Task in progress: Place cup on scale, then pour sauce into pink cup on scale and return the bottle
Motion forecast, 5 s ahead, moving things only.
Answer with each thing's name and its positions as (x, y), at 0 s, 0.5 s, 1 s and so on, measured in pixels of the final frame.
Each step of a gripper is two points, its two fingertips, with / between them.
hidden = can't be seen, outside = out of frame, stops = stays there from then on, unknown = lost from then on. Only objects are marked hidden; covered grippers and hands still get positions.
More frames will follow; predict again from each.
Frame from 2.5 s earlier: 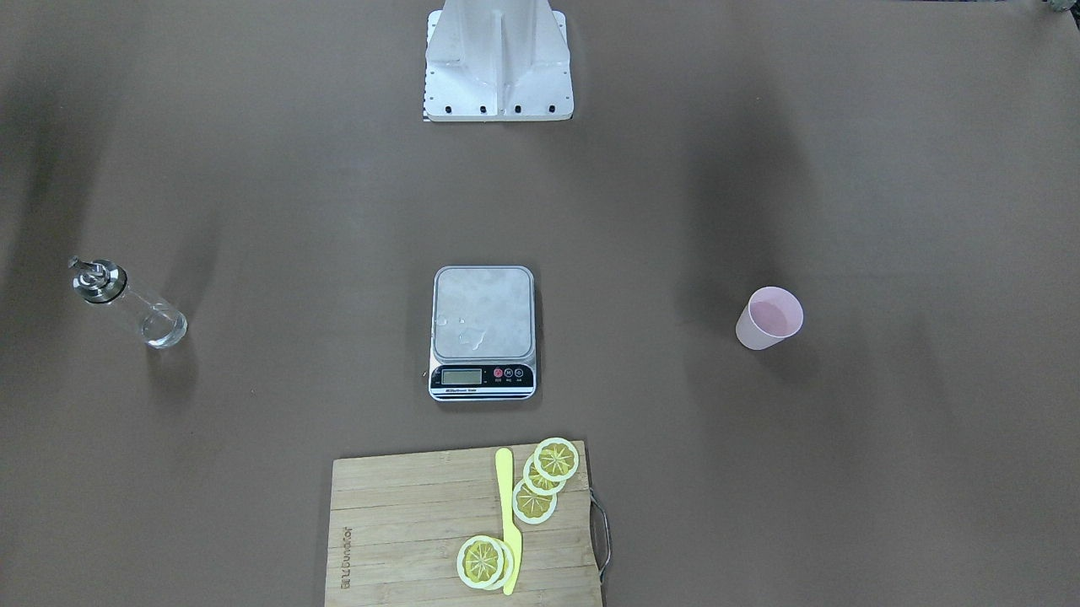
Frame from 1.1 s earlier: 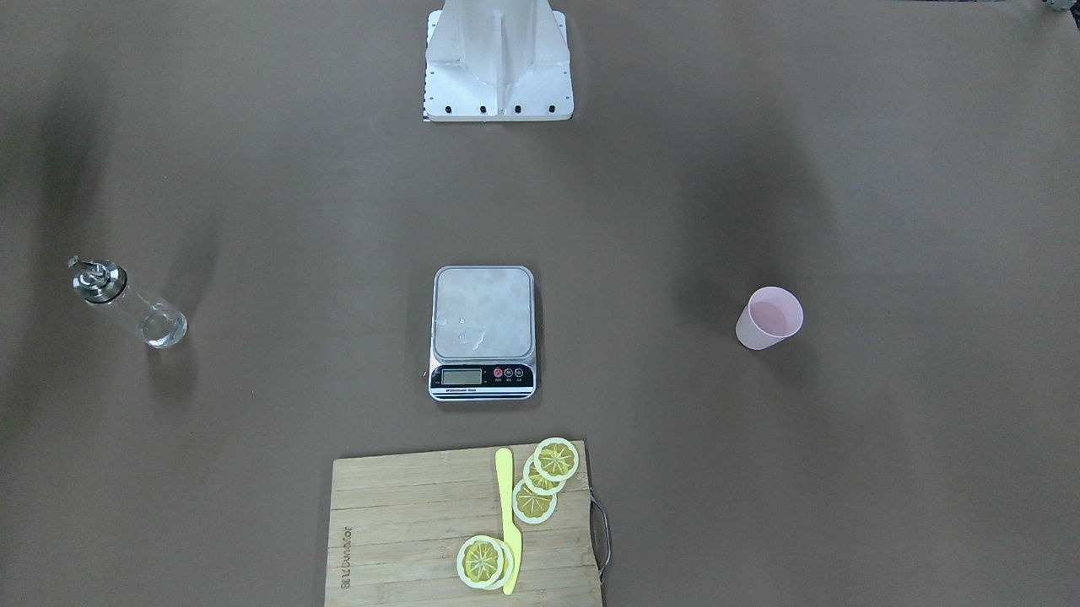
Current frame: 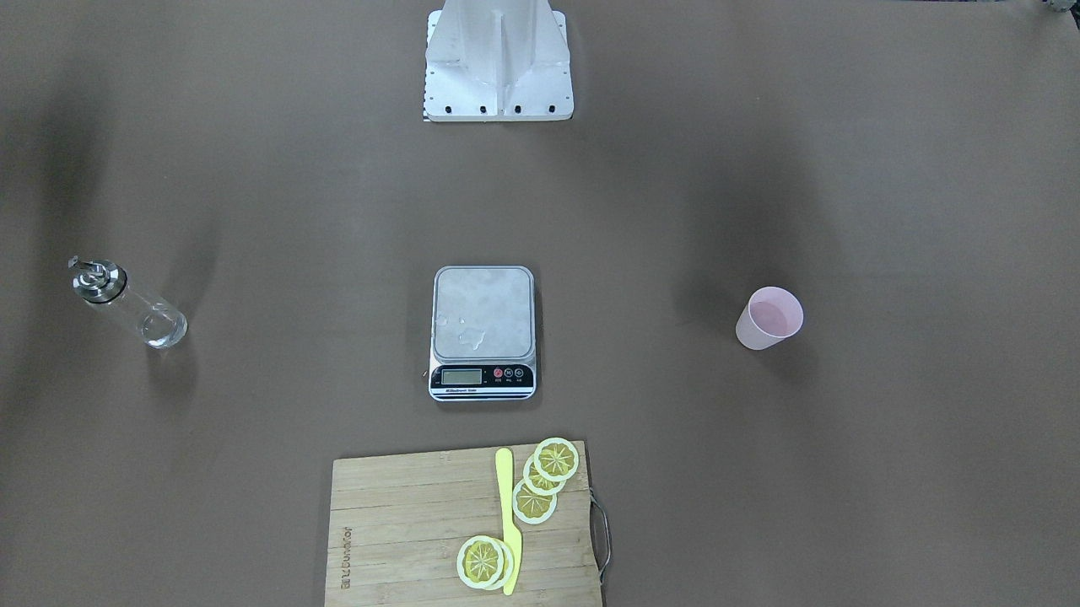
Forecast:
pink plastic cup: (769, 317) (769, 317) (769, 317) (769, 317) (769, 317) (764, 316) (759, 315) (747, 312) (707, 305) (626, 301) (537, 297)
right gripper: outside outside outside (825, 287)/(887, 299) (797, 312)/(852, 322) (789, 314)/(827, 322) (783, 315)/(804, 320) (770, 314)/(778, 317) (732, 308)/(740, 311) (652, 302)/(660, 305) (563, 297)/(571, 299)

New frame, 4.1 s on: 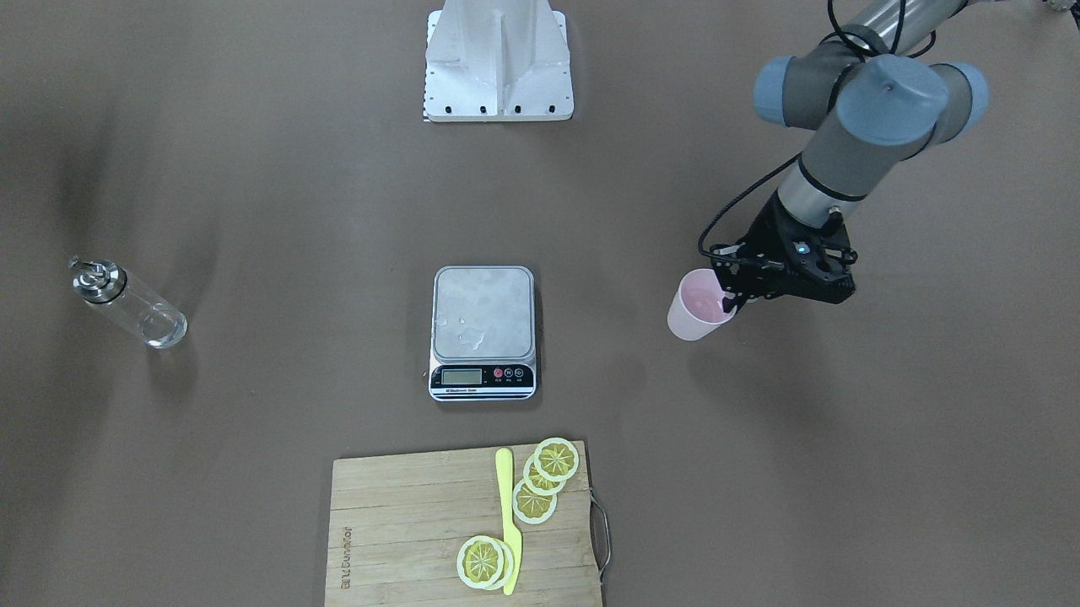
pink plastic cup: (700, 303) (611, 300) (523, 297) (482, 295) (480, 294) stops
right gripper: (726, 307)/(734, 310) (637, 301)/(645, 304) (548, 296)/(556, 298) (506, 293)/(515, 295) (504, 293)/(512, 295) (501, 293)/(510, 295) (499, 292)/(507, 294) (496, 292)/(505, 293) (490, 282)/(531, 290) (487, 272)/(562, 287) (674, 280)/(752, 306)

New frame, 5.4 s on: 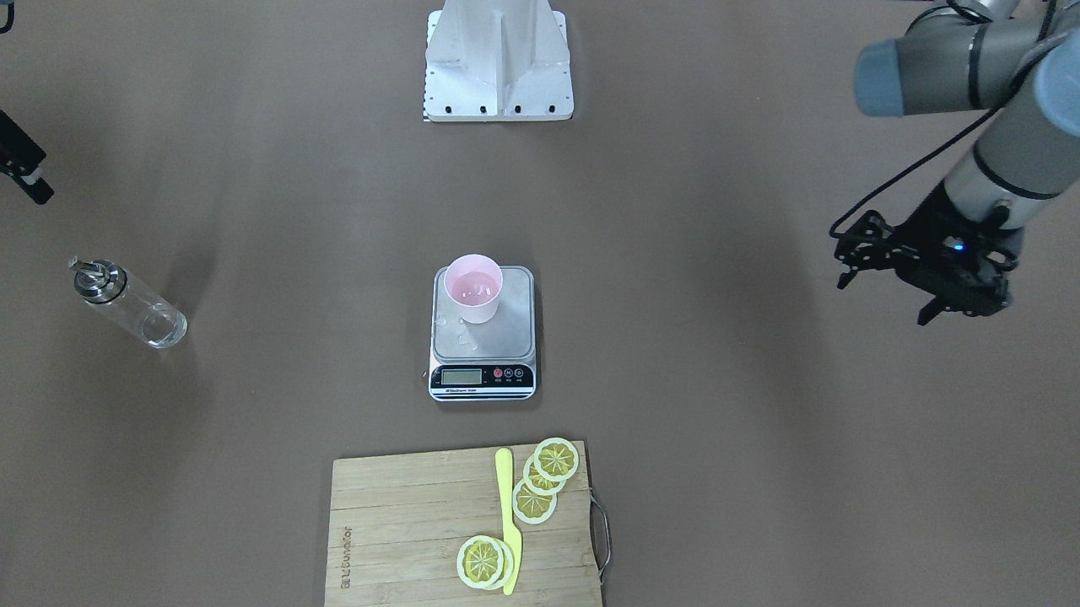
left gripper: (0, 192)/(42, 201) (47, 207)/(113, 216) (81, 223)/(156, 231) (106, 240)/(182, 248) (101, 257)/(177, 263) (95, 274)/(173, 278) (98, 288)/(176, 293) (102, 298)/(181, 302) (100, 305)/(179, 308) (103, 314)/(178, 318) (105, 322)/(176, 325)

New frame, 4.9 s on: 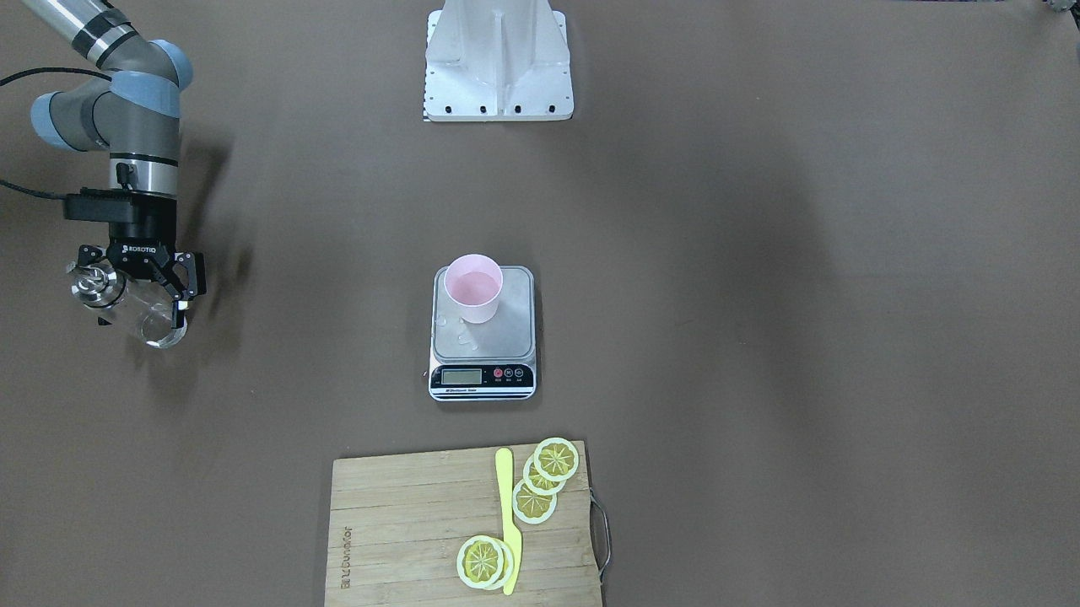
clear glass bottle with metal spout: (130, 305) (129, 301) (129, 298) (129, 295) (133, 293) (142, 292) (150, 293) (155, 298) (162, 302) (190, 299) (233, 290)
left gripper: (105, 322)/(177, 325) (105, 321)/(172, 323) (106, 320)/(166, 320) (107, 319)/(163, 318) (111, 319)/(167, 317) (118, 320)/(177, 316) (124, 321)/(185, 317) (128, 325)/(189, 322) (132, 329)/(195, 328) (157, 323)/(218, 326) (198, 309)/(256, 319)

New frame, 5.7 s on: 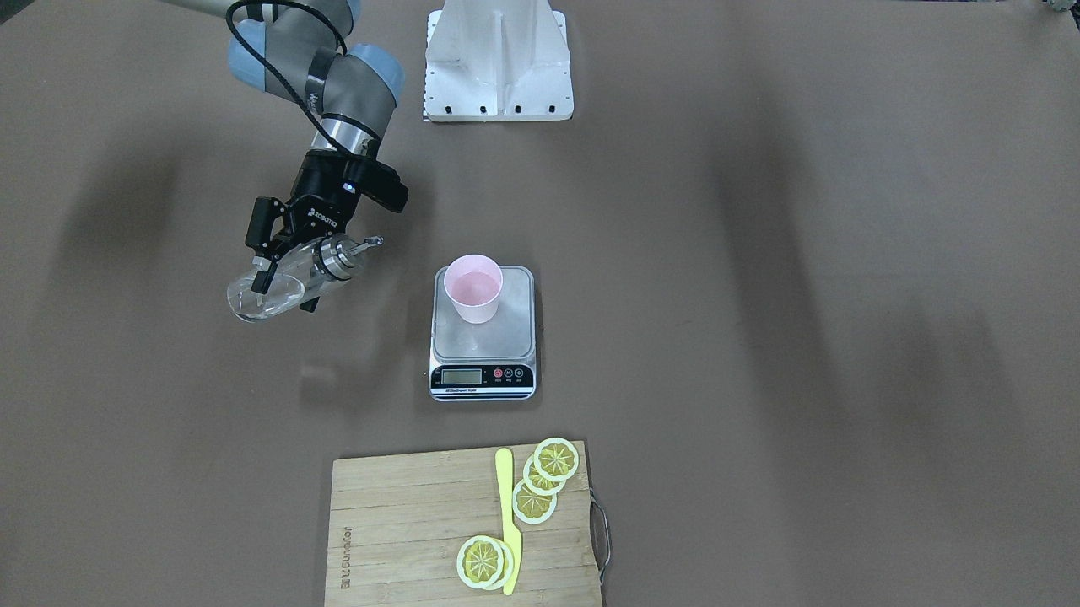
clear glass bottle with metal spout: (295, 278) (311, 270) (323, 282) (334, 295) (331, 301) (325, 302) (322, 303) (332, 296) (343, 288) stops
left gripper: (258, 290)/(309, 309) (277, 278)/(318, 302) (291, 287)/(326, 314) (305, 299)/(334, 327) (301, 304)/(327, 336) (296, 305)/(320, 340) (294, 303)/(317, 341) (305, 296)/(327, 333) (317, 289)/(338, 325) (320, 284)/(339, 321) (320, 278)/(338, 319)

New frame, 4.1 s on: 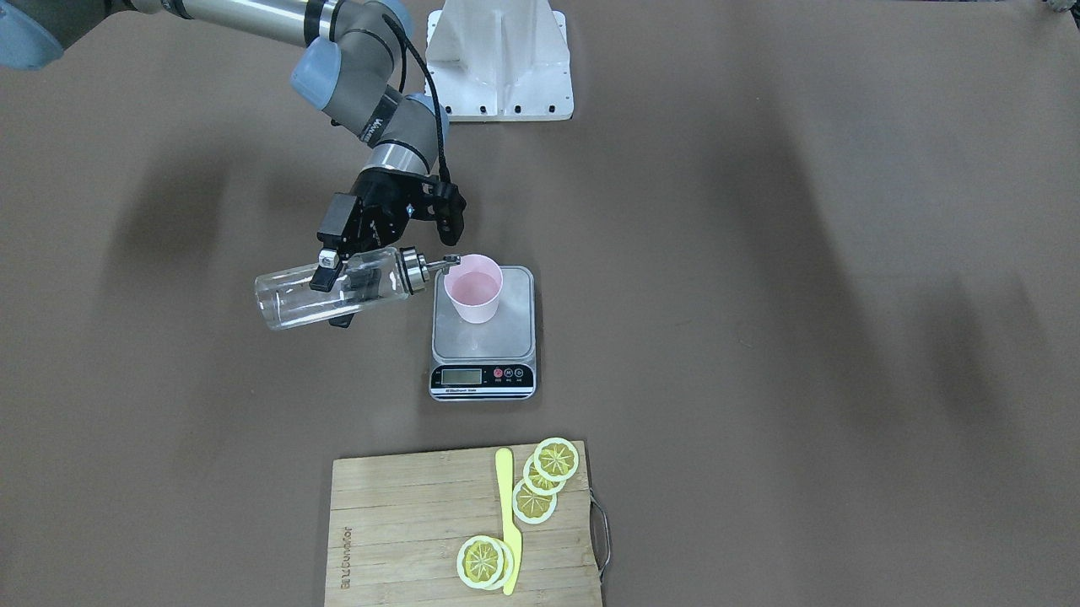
clear glass bottle with metal spout: (344, 287) (343, 284) (341, 281) (331, 280) (314, 282) (302, 277) (299, 273) (298, 269) (294, 267) (288, 265) (282, 262)
left gripper: (319, 288)/(339, 324) (320, 283)/(339, 321) (320, 277)/(338, 318) (310, 274)/(327, 319) (292, 273)/(307, 322) (280, 266)/(296, 319) (277, 260)/(292, 315) (276, 255)/(289, 312) (272, 252)/(286, 309) (266, 250)/(281, 307) (258, 248)/(275, 306)

